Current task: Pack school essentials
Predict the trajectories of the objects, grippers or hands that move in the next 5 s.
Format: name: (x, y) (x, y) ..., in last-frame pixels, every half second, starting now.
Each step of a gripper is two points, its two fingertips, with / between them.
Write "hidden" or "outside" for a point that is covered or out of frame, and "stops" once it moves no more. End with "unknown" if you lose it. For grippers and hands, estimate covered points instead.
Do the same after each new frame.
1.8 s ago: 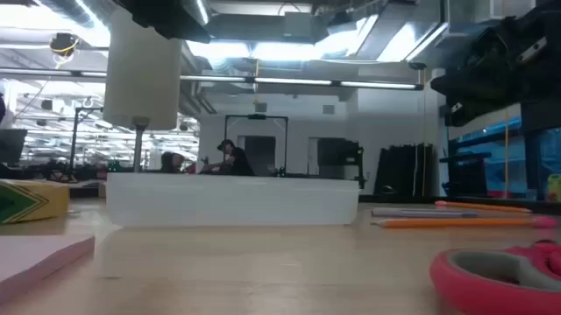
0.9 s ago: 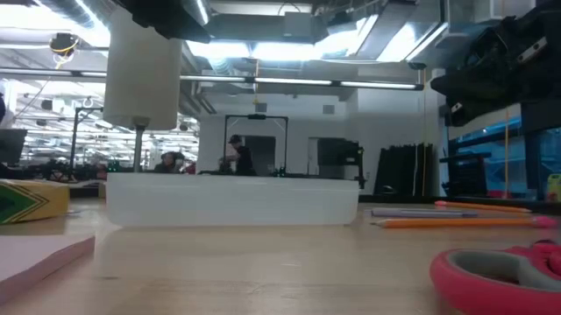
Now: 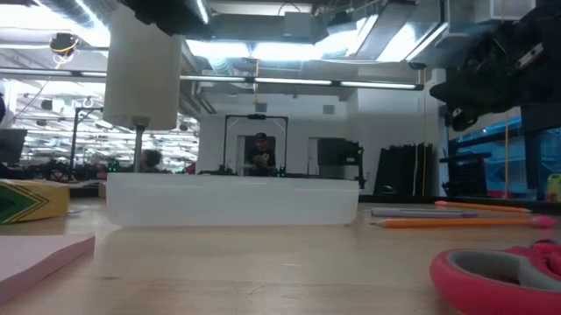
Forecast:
robot's left gripper: (213, 33)/(211, 30) (223, 12)/(222, 8) stops
robot's right gripper: (430, 96)/(429, 97) (449, 26)/(445, 29) outside/(414, 7) (436, 52)/(447, 58) (433, 108)/(446, 109) (434, 162)/(446, 161) (433, 182)/(447, 180) (435, 199)/(451, 196) (432, 195)/(448, 193) (442, 190)/(457, 186) (450, 194)/(465, 192)

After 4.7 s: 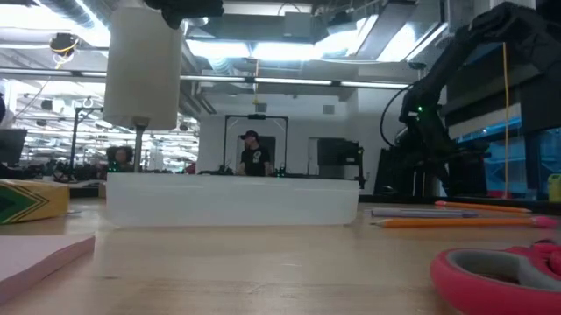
orange pencil with pink eraser: (483, 207) (483, 207) (483, 207) (477, 206) (463, 206) (448, 205) (437, 205) (427, 205) (417, 205) stops
robot's right gripper: (449, 189)/(464, 187) (450, 195)/(465, 192) (441, 200)/(456, 198) (441, 203)/(452, 202) (440, 205)/(445, 205) (440, 188)/(440, 188) (407, 168)/(408, 168) (375, 111)/(375, 111) (402, 122)/(403, 122) (390, 123)/(393, 124) (365, 84)/(377, 88)

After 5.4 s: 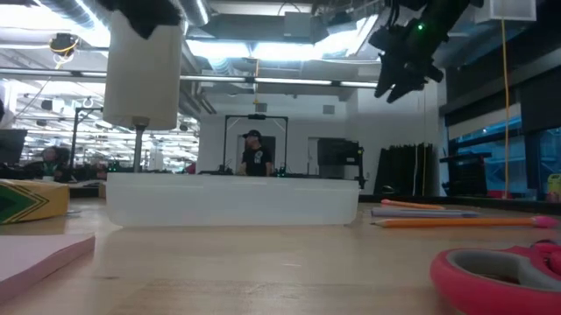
orange pencil with pink eraser: (413, 205) (413, 205) (413, 205) (413, 205) (409, 205) (397, 196) (375, 198) (350, 203) (335, 205) stops
robot's left gripper: (178, 20)/(173, 13) (152, 71)/(146, 67) (158, 59)/(152, 54) stops
robot's right gripper: (374, 98)/(386, 102) (388, 125)/(401, 127) (392, 164)/(407, 164) (400, 200)/(415, 198) (409, 213)/(416, 212) (403, 200)/(403, 200) (378, 157)/(379, 157) (325, 174)/(335, 177) (312, 202)/(324, 203) (325, 208)/(335, 206) (323, 206)/(324, 206)

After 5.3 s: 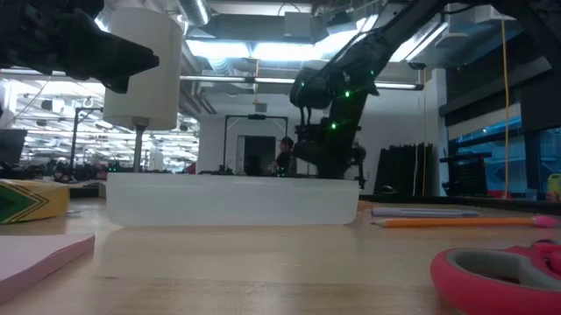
orange pencil with pink eraser: (337, 203) (335, 204) (333, 206) (331, 206) (330, 206) (327, 196) (324, 171) (286, 140) (263, 172) (244, 197) (244, 197)
robot's right gripper: (320, 191)/(320, 191) (297, 151)/(297, 151) (310, 184)/(318, 183) (299, 201)/(310, 200) (288, 211)/(298, 207) (299, 213)/(300, 213) (296, 167)/(296, 167) (247, 137)/(247, 137) (209, 110)/(210, 112) (335, 120)/(334, 122) (401, 182)/(397, 183)

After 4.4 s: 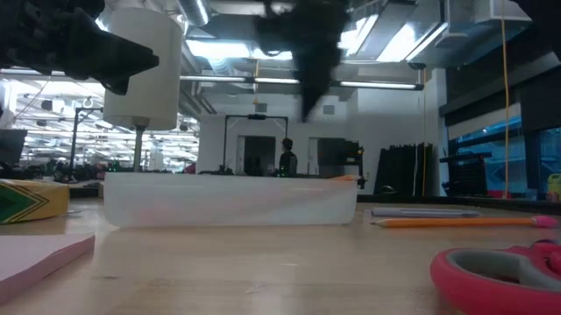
translucent white plastic box: (230, 199) (229, 199) (228, 199) (227, 199) (224, 199) (221, 199) (210, 199) stops
robot's right gripper: (304, 122)/(305, 126) (393, 168)/(390, 169) (390, 205)/(386, 204) (354, 193)/(353, 193) (364, 174)/(363, 174) (355, 187)/(354, 188) (334, 182)/(334, 182) (436, 176)/(431, 171) (431, 155)/(429, 155) (407, 136)/(409, 139) (399, 152)/(403, 156)

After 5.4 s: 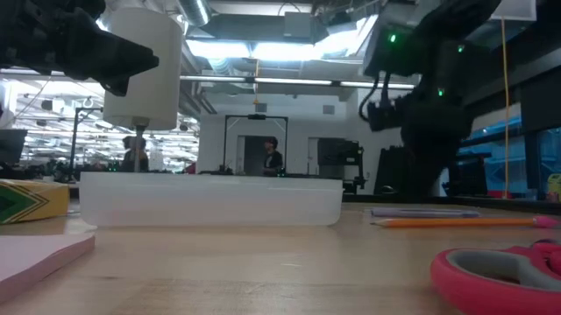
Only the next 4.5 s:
lavender pen: (424, 213) (424, 213) (408, 210) (321, 124) hidden hidden hidden hidden hidden hidden
robot's right gripper: (411, 205)/(410, 204) (410, 226)/(410, 222) (394, 218)/(395, 218) (306, 123)/(307, 124) (248, 105)/(249, 107) (229, 84)/(236, 102) (460, 140)/(441, 144) (475, 214)/(452, 207) (491, 249)/(469, 240) (457, 231)/(456, 231)

